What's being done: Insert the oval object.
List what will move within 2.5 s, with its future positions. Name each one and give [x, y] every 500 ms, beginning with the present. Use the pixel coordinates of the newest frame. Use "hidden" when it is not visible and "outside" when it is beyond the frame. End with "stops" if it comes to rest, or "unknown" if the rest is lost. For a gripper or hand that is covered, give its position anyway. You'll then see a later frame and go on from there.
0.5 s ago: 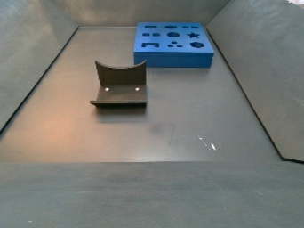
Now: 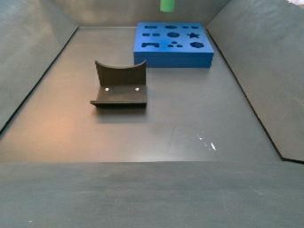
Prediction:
green oval peg: [167, 5] [169, 9] [171, 12] [173, 13] stops

